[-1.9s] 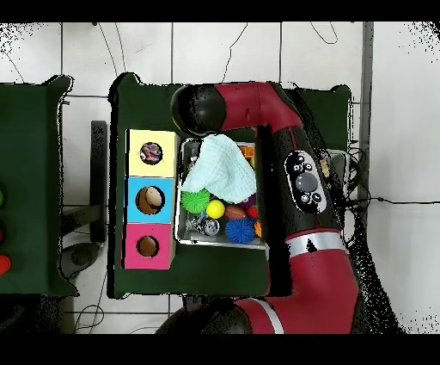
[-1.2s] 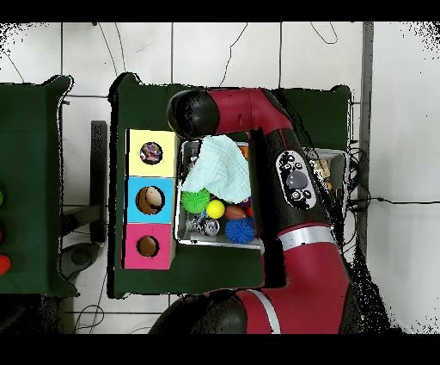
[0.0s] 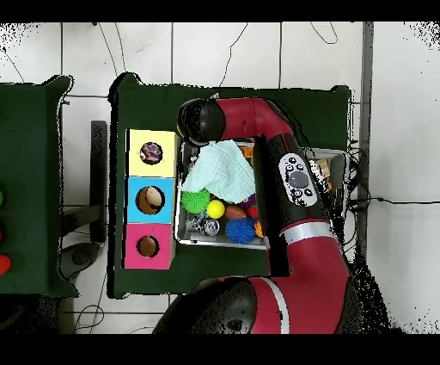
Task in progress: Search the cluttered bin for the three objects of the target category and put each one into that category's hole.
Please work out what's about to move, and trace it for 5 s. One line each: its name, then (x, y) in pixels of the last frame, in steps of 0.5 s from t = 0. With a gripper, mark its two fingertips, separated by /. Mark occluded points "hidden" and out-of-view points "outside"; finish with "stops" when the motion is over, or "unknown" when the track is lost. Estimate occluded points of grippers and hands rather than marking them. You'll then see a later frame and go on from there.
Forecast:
polka-dot bean bag: (208, 114) (208, 114) (208, 114) (203, 115) (203, 115) (204, 114) (204, 113) (198, 103) (195, 86) hidden hidden
gripper: (191, 116)/(205, 117) (200, 115)/(214, 116) (205, 125)/(218, 127) (202, 128)/(214, 130) (201, 127)/(213, 129) (207, 126)/(207, 126) (207, 124)/(207, 124) (200, 114)/(200, 114) (199, 94)/(199, 94) (189, 119)/(189, 119) (175, 149)/(175, 149)

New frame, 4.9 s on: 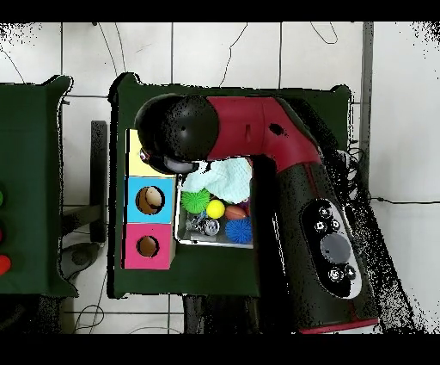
polka-dot bean bag: hidden (151, 150) (135, 152) (141, 150) (149, 147) (155, 144) (156, 142) (149, 145) (147, 147) (153, 148) (159, 148)
gripper: (178, 143)/(178, 143) (156, 162)/(156, 162) (142, 164)/(142, 164) (148, 163)/(148, 163) (155, 156)/(155, 156) (165, 149)/(165, 149) (164, 152)/(164, 152) (155, 158)/(155, 158) (158, 160)/(158, 160) (165, 164)/(165, 164) (164, 168)/(164, 168)

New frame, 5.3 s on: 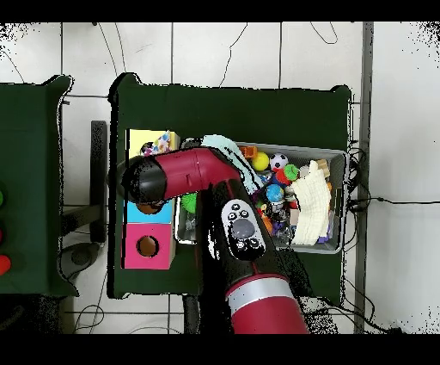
polka-dot bean bag: (158, 149) (149, 150) (150, 148) (159, 139) (160, 130) (154, 134) (152, 139) (152, 143) (153, 148) stops
gripper: (160, 170)/(160, 170) (151, 171)/(151, 171) (153, 168)/(153, 168) (168, 159)/(168, 159) (167, 145)/(167, 145) (160, 151)/(160, 151) (159, 157)/(159, 157) (159, 160)/(159, 160) (159, 168)/(159, 168) stops

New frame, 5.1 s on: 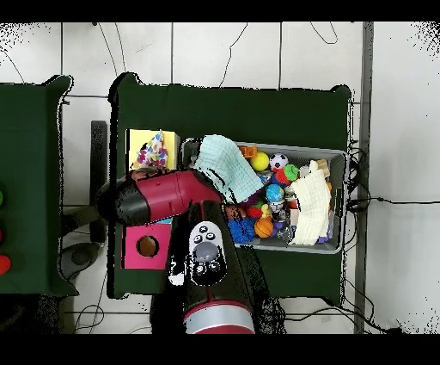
polka-dot bean bag: (153, 152) (151, 153) (145, 148) (141, 142) (140, 139) (140, 138) (144, 140) (151, 143) (151, 147) (151, 150) (152, 151)
gripper: (159, 170)/(159, 170) (157, 171)/(157, 171) (152, 167)/(152, 167) (144, 155)/(144, 155) (144, 153)/(144, 153) (145, 153)/(145, 153) (151, 154)/(151, 154) (159, 157)/(159, 157) (160, 155)/(160, 155) (161, 149)/(161, 149) (162, 148)/(162, 148)

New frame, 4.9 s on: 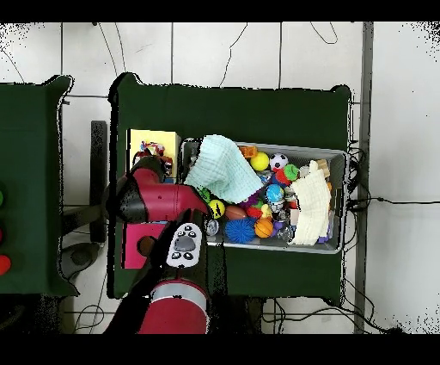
gripper: (161, 148)/(161, 148) (161, 149)/(161, 149) (156, 150)/(162, 150) (153, 149)/(164, 151) (152, 151)/(163, 153) (151, 158)/(163, 160) (162, 170)/(176, 172) (166, 169)/(180, 171) (152, 178)/(168, 181) (142, 159)/(158, 162) (139, 138)/(151, 140)

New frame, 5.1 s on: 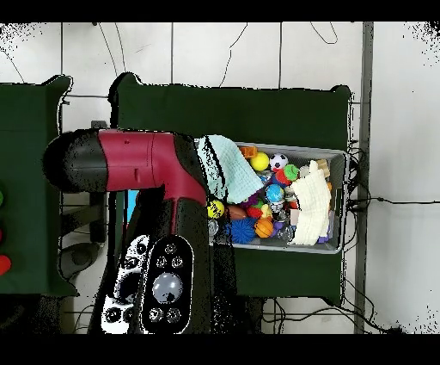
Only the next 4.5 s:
gripper: (142, 138)/(147, 139) (145, 138)/(145, 138) (147, 140)/(147, 140) (150, 140)/(150, 140) (153, 138)/(153, 138) (163, 134)/(163, 134) (171, 134)/(171, 134) (172, 146)/(172, 146) (166, 150)/(166, 150) (156, 150)/(156, 150)

